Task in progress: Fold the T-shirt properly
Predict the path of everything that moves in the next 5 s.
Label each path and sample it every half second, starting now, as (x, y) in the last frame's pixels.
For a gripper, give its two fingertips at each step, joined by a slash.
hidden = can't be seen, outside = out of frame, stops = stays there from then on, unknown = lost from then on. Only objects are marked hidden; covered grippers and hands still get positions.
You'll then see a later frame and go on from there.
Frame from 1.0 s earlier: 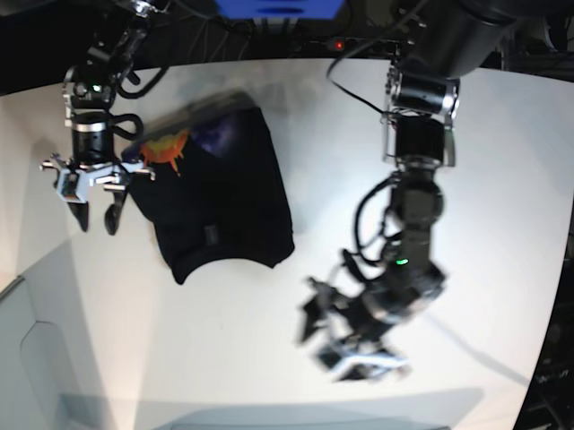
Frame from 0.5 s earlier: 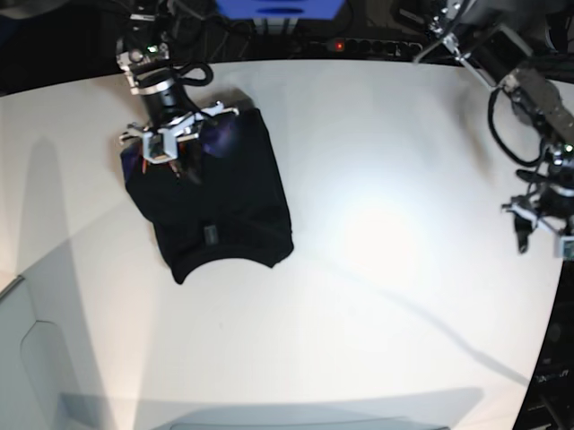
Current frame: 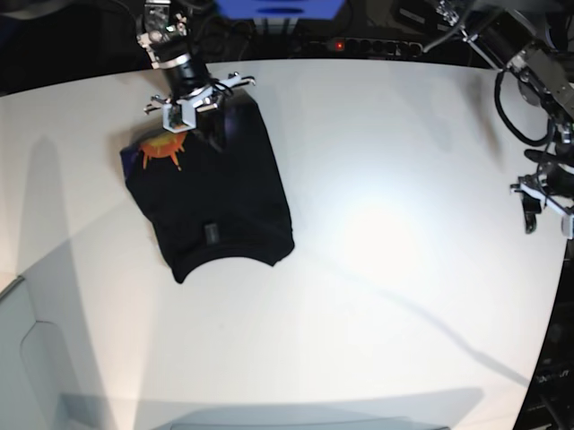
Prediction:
robot's left gripper: (559, 228)/(528, 228) (559, 228)/(528, 228) (554, 214)/(523, 212) (552, 206)/(521, 204) (552, 205)/(521, 203) (552, 192)/(522, 190) (554, 186)/(524, 184) (557, 174)/(527, 175) (555, 169)/(525, 169) (559, 137)/(533, 137) (514, 48)/(514, 48)
robot's right gripper: (223, 149)/(222, 149) (230, 131)/(229, 131) (190, 175)/(188, 175) (155, 168)/(153, 168) (135, 172)/(133, 172) (187, 169)/(186, 169) (170, 168)/(169, 168) (105, 173)/(104, 173) (147, 155)/(145, 155) (87, 147)/(86, 147) (184, 31)/(183, 31)

